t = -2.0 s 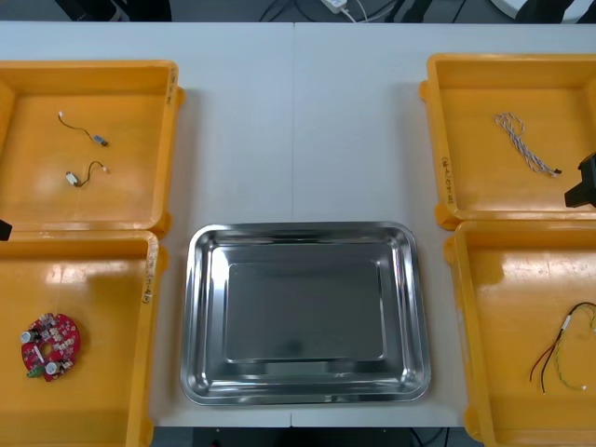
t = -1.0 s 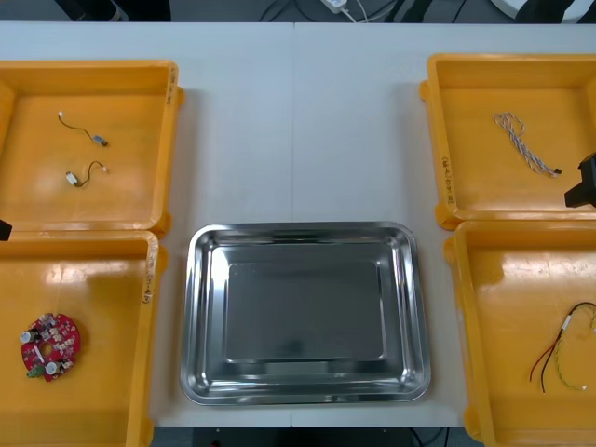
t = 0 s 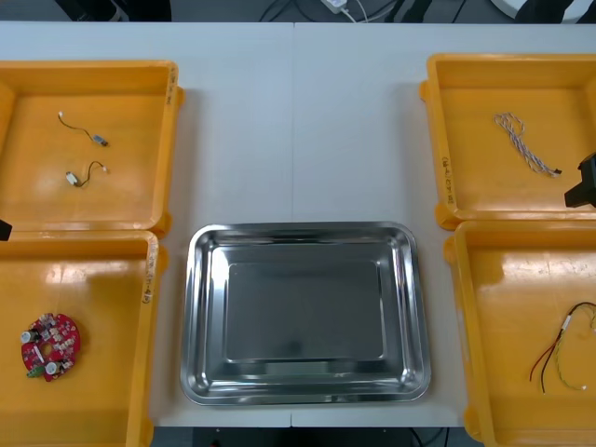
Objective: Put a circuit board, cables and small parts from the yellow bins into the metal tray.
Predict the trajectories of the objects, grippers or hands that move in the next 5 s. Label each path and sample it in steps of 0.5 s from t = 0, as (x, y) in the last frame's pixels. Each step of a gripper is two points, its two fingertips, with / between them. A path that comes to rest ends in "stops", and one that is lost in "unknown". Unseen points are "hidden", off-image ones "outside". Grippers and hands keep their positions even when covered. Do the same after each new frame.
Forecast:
robot's left gripper: (9, 235)/outside (9, 235)/outside (9, 235)/outside (9, 235)/outside (9, 235)/outside (9, 235)/outside (14, 250)/outside (15, 265)/outside (0, 301)/outside outside (3, 358)/outside
robot's right gripper: (566, 203)/outside (566, 203)/outside (566, 203)/outside (566, 203)/outside (566, 203)/outside (566, 203)/outside (566, 203)/outside (571, 216)/outside outside (594, 282)/outside (576, 293)/outside

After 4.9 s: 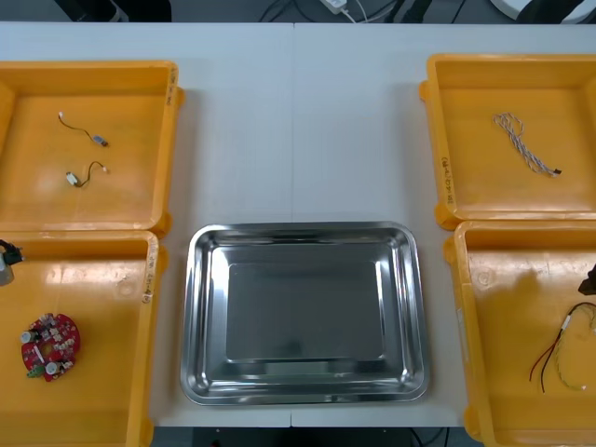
red, black and yellow wire harness: (568, 343) (568, 343) (568, 343) (568, 342) (568, 342) (568, 342) (568, 342) (574, 335) (580, 302) (586, 268) (588, 266)
robot's left gripper: outside (8, 357)/(3, 324) (7, 366)/(0, 333) (21, 381)/(13, 350) (26, 383)/(15, 353) (35, 387)/(23, 358) (48, 390)/(36, 361) (45, 390)/(33, 362) (47, 390)/(38, 368) (45, 381)/(44, 378) (30, 374)/(29, 371)
robot's right gripper: (581, 290)/outside (563, 303)/(594, 327) (559, 300)/(586, 324) (547, 306)/(574, 329) (545, 312)/(573, 334) (550, 315)/(567, 328) (559, 320)/(560, 321) (574, 316)/(575, 316) outside outside outside

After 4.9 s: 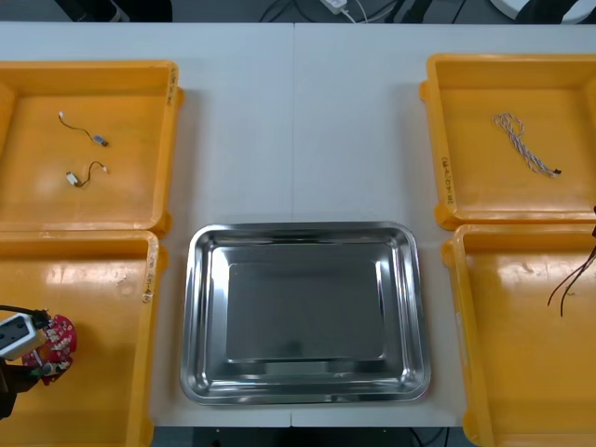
round red circuit board: (48, 349) (47, 320) (80, 268) (126, 260) (167, 280) (210, 302) (250, 318) (249, 322) (249, 326) (245, 329) (242, 336)
red, black and yellow wire harness: (588, 264) (590, 275) (576, 259) (554, 255) (532, 249) (519, 249) (510, 255) stops
robot's left gripper: (37, 380)/(35, 376) (30, 351)/(29, 347) (52, 285)/(49, 282) (125, 296)/(123, 293) (167, 318)/(164, 315) (203, 333)/(200, 330) (239, 344)/(236, 341) (241, 353)/(239, 350) (241, 356)/(238, 352) (233, 356)/(231, 353) (233, 366)/(231, 363)
robot's right gripper: (594, 235)/outside outside (573, 222)/(574, 222) (539, 234)/(540, 234) (516, 223)/(517, 223) (504, 224)/(505, 224) (493, 232)/(493, 232) stops

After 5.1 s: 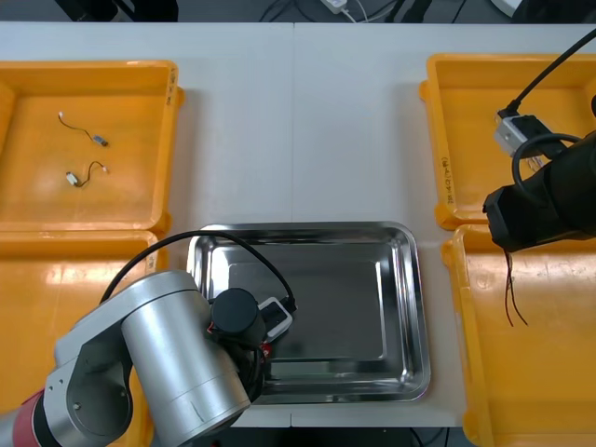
red, black and yellow wire harness: (509, 253) (504, 257) (499, 260) (471, 268) (406, 284) (384, 308) (369, 329) (363, 339) (361, 344) stops
robot's left gripper: (233, 366)/(231, 363) (238, 372)/(225, 355) (244, 370)/(230, 351) (239, 329)/(214, 304) (190, 266)/(161, 248) (94, 209)/(61, 203) (42, 187)/(5, 186) (54, 150)/(17, 149) (69, 128)/(33, 133) (105, 125)/(75, 135) (101, 124)/(77, 141)
robot's right gripper: (493, 232)/(494, 232) (490, 232)/(491, 232) (490, 232)/(491, 232) (454, 239)/(454, 239) (381, 266)/(382, 265) (361, 299)/(362, 298) (356, 330)/(356, 329) (357, 347)/(357, 346) (348, 355)/(348, 354) (340, 360)/(340, 359) (342, 361)/(341, 339)

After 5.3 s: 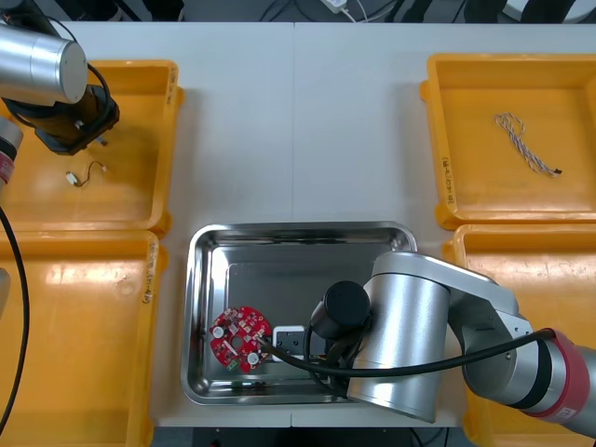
small grey component with wire lead: (87, 132) hidden hidden hidden (74, 112) (79, 106) (83, 101) hidden hidden hidden hidden
robot's left gripper: (106, 126)/(83, 144) (112, 135)/(90, 152) (103, 141)/(99, 145) (102, 138)/(98, 142) (88, 118)/(82, 122) (79, 102)/(72, 106) (118, 117)/(112, 120) (185, 198)/(178, 198) (212, 239)/(206, 239) (237, 271)/(230, 270) (235, 277)/(228, 276)
robot's right gripper: (341, 367)/(341, 333) (355, 347)/(357, 312) (372, 260)/(382, 227) (452, 177)/(472, 154) (513, 148)/(540, 134) (527, 142)/(550, 130) (528, 139)/(549, 124) (525, 145)/(545, 131) (512, 159)/(532, 146) (507, 160)/(527, 147) (513, 155)/(521, 150)

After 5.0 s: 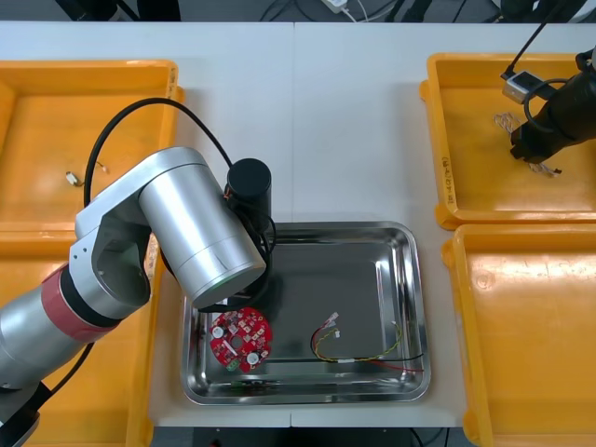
twisted white cable bundle: (524, 145) (522, 146) (521, 133) (541, 122) (551, 110) (497, 124) (423, 172) (376, 220) (361, 252) (352, 269) (343, 277)
robot's left gripper: (235, 277)/(228, 276) (230, 279)/(224, 278) (236, 277)/(230, 277) (250, 271)/(219, 270) (254, 227)/(220, 228) (207, 162)/(173, 172) (134, 148)/(104, 166) (109, 141)/(83, 161) (92, 137)/(69, 157) (91, 159)/(69, 178) (91, 160)/(69, 180)
robot's right gripper: (513, 155)/(521, 150) (517, 151)/(517, 151) (518, 136)/(518, 136) (538, 126)/(538, 126) (548, 114)/(549, 113) (505, 121)/(505, 120) (416, 174)/(416, 173) (377, 228)/(377, 228) (366, 245)/(366, 245) (359, 263)/(359, 263) (348, 269)/(348, 269)

